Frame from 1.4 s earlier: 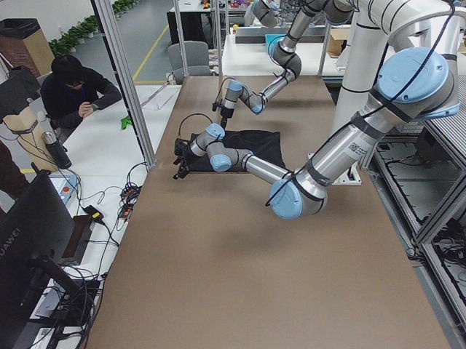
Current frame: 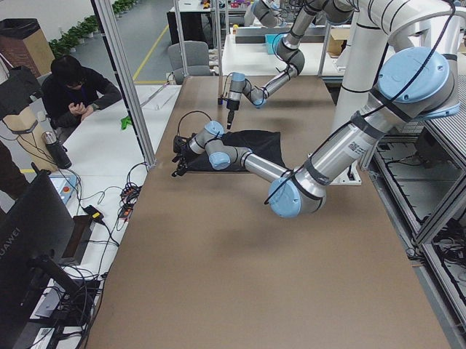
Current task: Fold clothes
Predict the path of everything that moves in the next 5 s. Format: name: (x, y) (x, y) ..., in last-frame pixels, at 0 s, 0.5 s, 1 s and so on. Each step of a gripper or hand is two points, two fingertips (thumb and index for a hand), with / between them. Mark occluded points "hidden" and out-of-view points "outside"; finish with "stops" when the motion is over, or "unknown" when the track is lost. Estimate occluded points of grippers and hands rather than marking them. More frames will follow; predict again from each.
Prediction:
right gripper: (228, 128)/(229, 129) (238, 130)/(239, 132) (248, 132)/(249, 134) (257, 134)/(259, 136) (258, 132)/(260, 134) (255, 131)/(257, 132) (249, 129)/(251, 130) (249, 130)/(250, 132) (250, 131)/(252, 132) (256, 126)/(258, 127) (263, 128)/(264, 129)
hand on the left: (82, 103)/(85, 108) (80, 99)/(83, 101) (78, 96)/(81, 95) (77, 92)/(80, 89) (73, 95)/(76, 90) (71, 96)/(74, 91) (71, 97)/(74, 92) (78, 99)/(81, 99) (85, 102)/(88, 106) stops

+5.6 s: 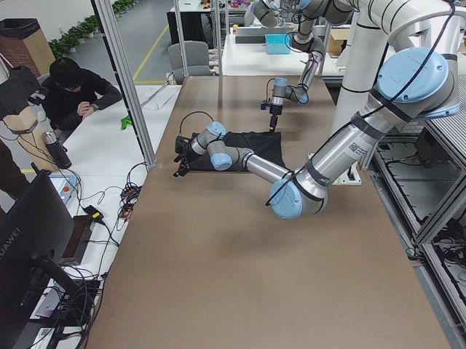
left gripper: (174, 175)/(176, 177) (175, 176)/(177, 177) (175, 176)/(177, 177) (175, 176)/(177, 177) (190, 169)/(192, 171) (212, 159)/(215, 162) (244, 165)/(246, 167) (266, 169)/(268, 172) (271, 171)/(272, 173) (275, 172)/(276, 174) (280, 171)/(281, 173)
right gripper: (271, 132)/(272, 134) (273, 135)/(274, 136) (272, 138)/(273, 139) (271, 142)/(272, 143) (270, 141)/(272, 142) (270, 137)/(272, 138) stops

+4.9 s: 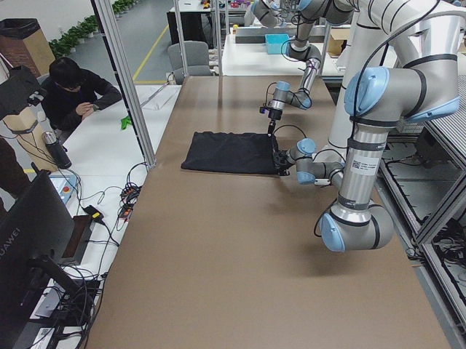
black garment: (232, 153) (239, 153) (246, 152) (251, 151) (245, 154) (238, 156) (234, 156) (230, 157) stops
left gripper: (278, 173)/(280, 175) (285, 164)/(286, 166) (292, 155)/(293, 156) (295, 147)/(297, 149) (278, 149)/(279, 151) (260, 151)/(262, 153) (243, 152)/(245, 154) (227, 153)/(228, 155) (213, 155)/(215, 157) (205, 158)/(207, 160) (194, 165)/(197, 167)
right gripper: (269, 135)/(270, 137) (275, 130)/(277, 132) (282, 125)/(283, 127) (286, 121)/(287, 123) (273, 124)/(275, 126) (261, 127)/(262, 129) (249, 129)/(251, 130) (238, 130)/(239, 131) (230, 130)/(231, 131) (227, 126)/(229, 127) (224, 119)/(227, 121)
hand on the left: (89, 103)/(92, 106) (89, 103)/(92, 106) (89, 103)/(92, 106) (89, 103)/(92, 106) (89, 103)/(92, 106) (89, 103)/(92, 106) (80, 94)/(84, 97) (72, 85)/(76, 88) (64, 78)/(69, 81) (57, 76)/(62, 79) (53, 74)/(58, 78)
hand on the right: (87, 108)/(82, 116) (87, 108)/(82, 116) (87, 108)/(82, 116) (87, 108)/(82, 116) (87, 108)/(82, 116) (87, 108)/(82, 116) (78, 102)/(75, 111) (69, 96)/(67, 105) (61, 92)/(59, 100) (53, 90)/(52, 98) (48, 89)/(46, 97)

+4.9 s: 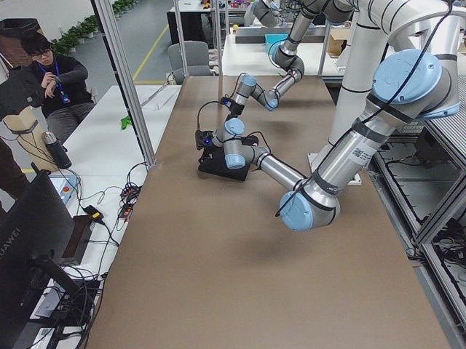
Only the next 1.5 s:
left gripper: (199, 161)/(201, 163) (178, 182)/(181, 184) (159, 204)/(162, 205) (149, 228)/(153, 231)
right gripper: (225, 123)/(227, 124) (222, 106)/(224, 107) (220, 89)/(222, 90) (228, 75)/(230, 76)
hand on the left: (52, 73)/(57, 77) (56, 78)/(60, 82) (60, 83)/(64, 87) (67, 93)/(72, 96)
hand on the right: (47, 88)/(46, 96) (49, 91)/(49, 99) (52, 95)/(52, 102) (60, 103)/(59, 109)

